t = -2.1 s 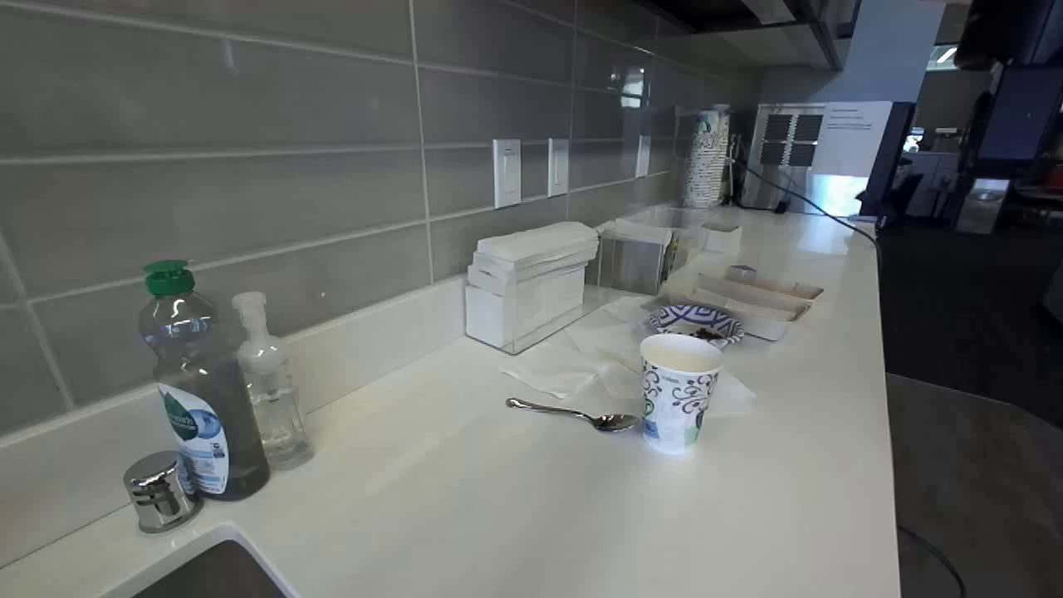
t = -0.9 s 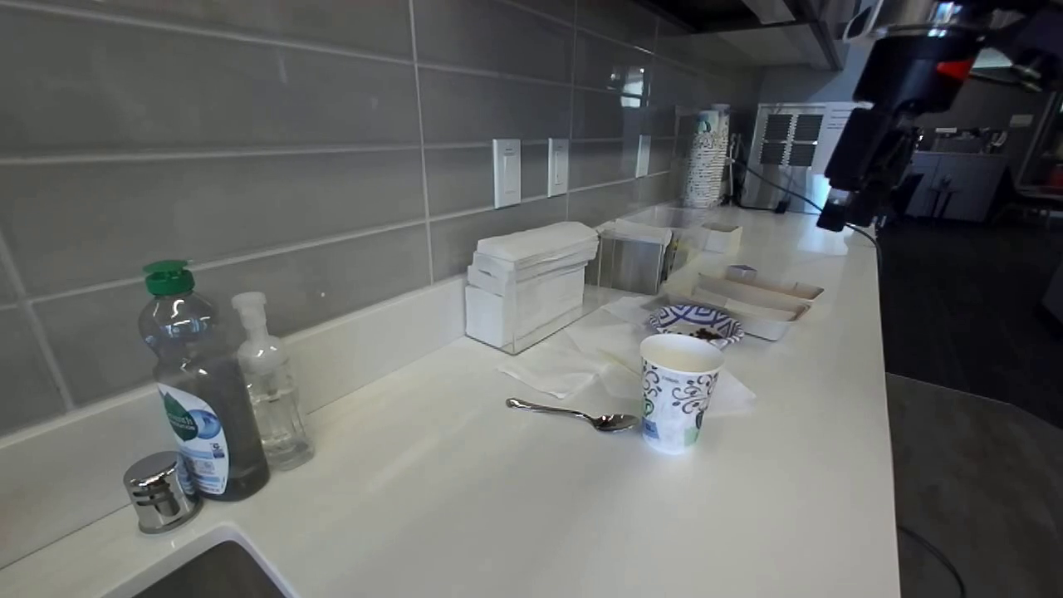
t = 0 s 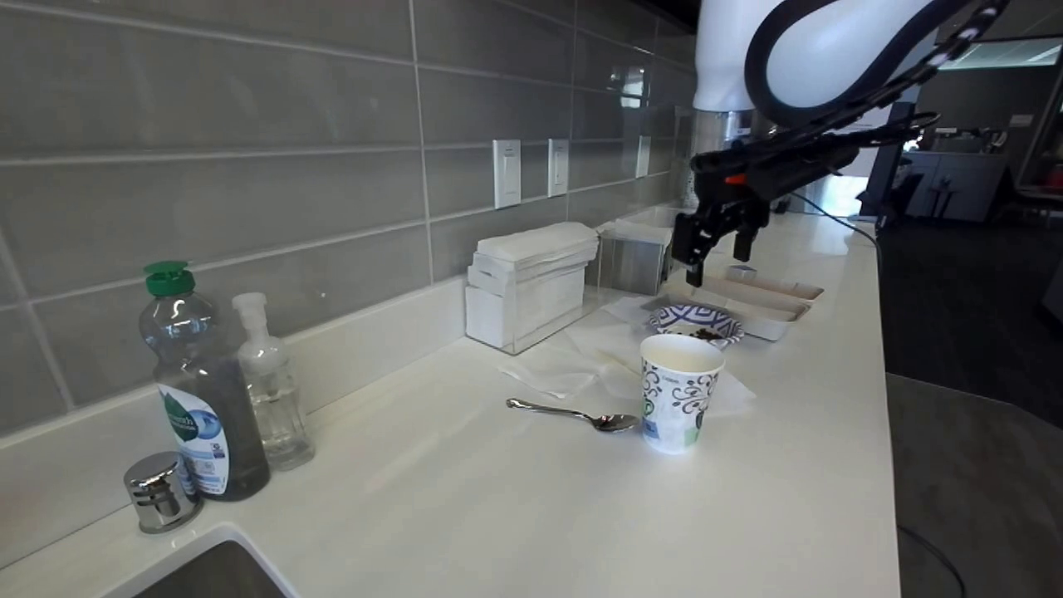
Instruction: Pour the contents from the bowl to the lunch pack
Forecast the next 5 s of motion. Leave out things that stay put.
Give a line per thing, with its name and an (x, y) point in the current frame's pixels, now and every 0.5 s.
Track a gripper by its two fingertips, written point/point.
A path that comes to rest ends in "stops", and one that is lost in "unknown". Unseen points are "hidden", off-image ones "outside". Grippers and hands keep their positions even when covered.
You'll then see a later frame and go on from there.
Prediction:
gripper: (739, 260)/(696, 284) (701, 282)/(661, 307) (697, 284)/(657, 308) (699, 285)/(660, 309) (696, 300)/(659, 323) (678, 325)/(660, 338) (674, 333)/(655, 346) (675, 336)/(660, 346) (669, 339)/(662, 343) (663, 334)/(660, 336) (656, 321)/(653, 323)

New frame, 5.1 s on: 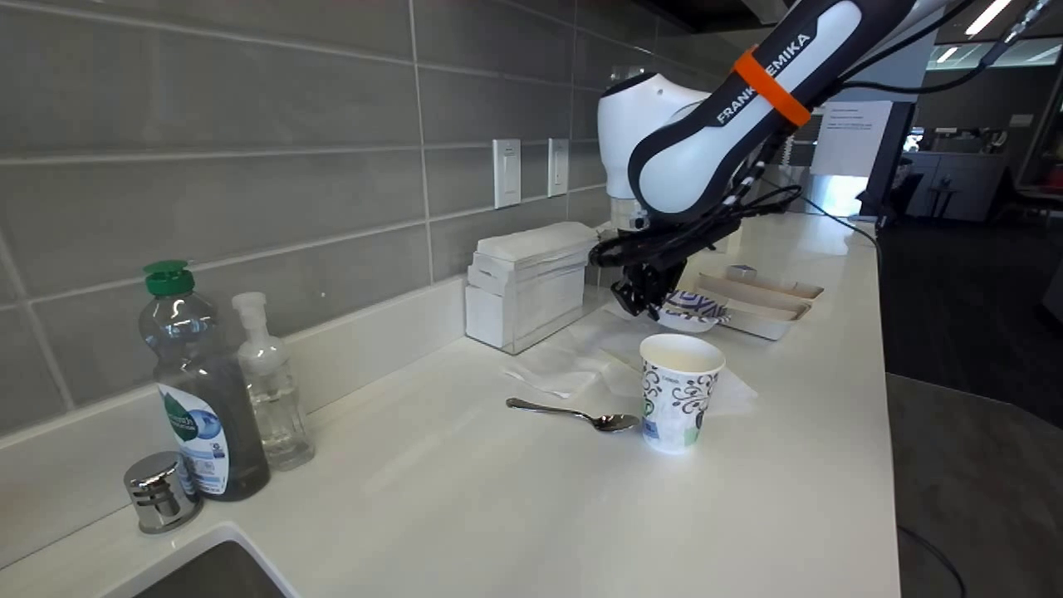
blue patterned paper bowl: (683, 311) (707, 290) (723, 277) (724, 274) (721, 268) (722, 264) (726, 259) (723, 256) (723, 252) stops
gripper: (657, 319)/(654, 321) (677, 296)/(674, 298) (699, 284)/(697, 286) (705, 276)/(702, 277) (707, 265)/(705, 265) (707, 260)/(706, 260) (715, 252)/(713, 251) (712, 247)/(711, 246) (712, 241)/(710, 240) (717, 231)/(716, 229) (718, 228)/(717, 226)

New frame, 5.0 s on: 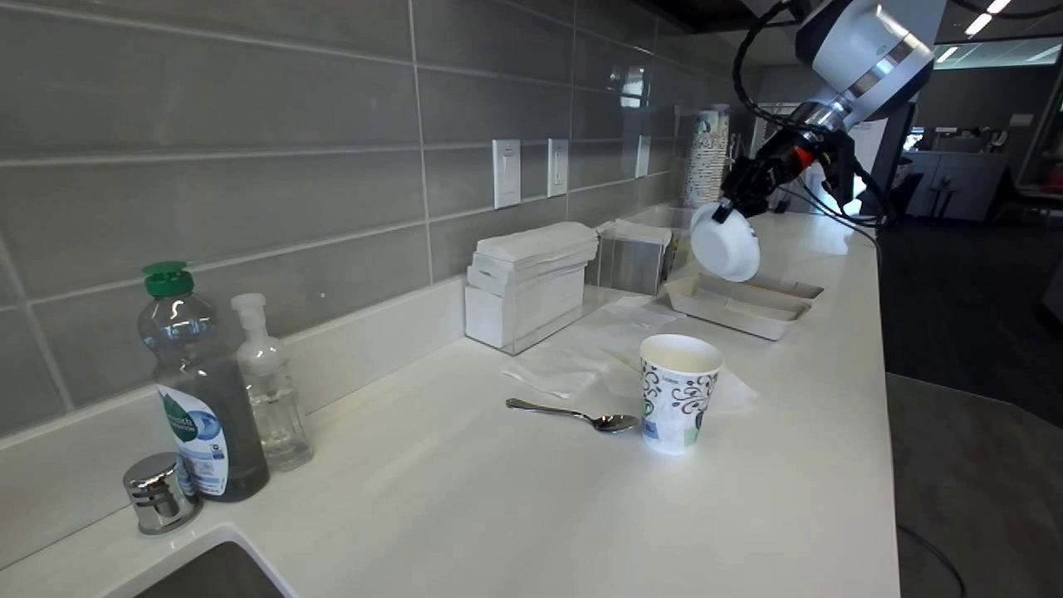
blue patterned paper bowl: (724, 244) (717, 245) (714, 245) (717, 240) (721, 233) (726, 226) (717, 240) (681, 249) (667, 272) (675, 282) (683, 292)
small dark food pieces: hidden hidden (708, 296) (712, 298) (720, 302) (727, 305) stops
gripper: (718, 228)/(717, 226) (712, 230)/(712, 228) (710, 227)/(710, 224) (718, 220)/(719, 218) (731, 215)/(731, 212) (735, 203)/(736, 200) (722, 220)/(722, 217) (674, 233)/(674, 231) (657, 271)/(656, 271) (668, 286)/(666, 287) (668, 290)/(666, 290)

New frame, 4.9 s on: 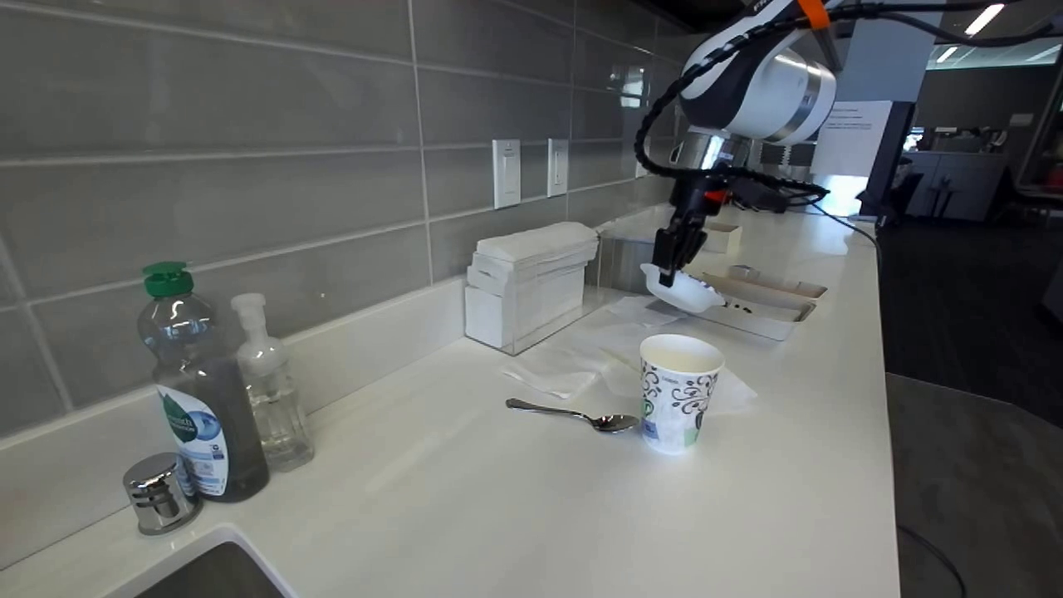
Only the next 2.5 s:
blue patterned paper bowl: (683, 291) (680, 301) (669, 314) stops
gripper: (667, 289)/(666, 289) (665, 301)/(663, 302) (650, 319)/(647, 320) (650, 318)/(637, 326) (655, 272)/(630, 286) (723, 243)/(695, 249)

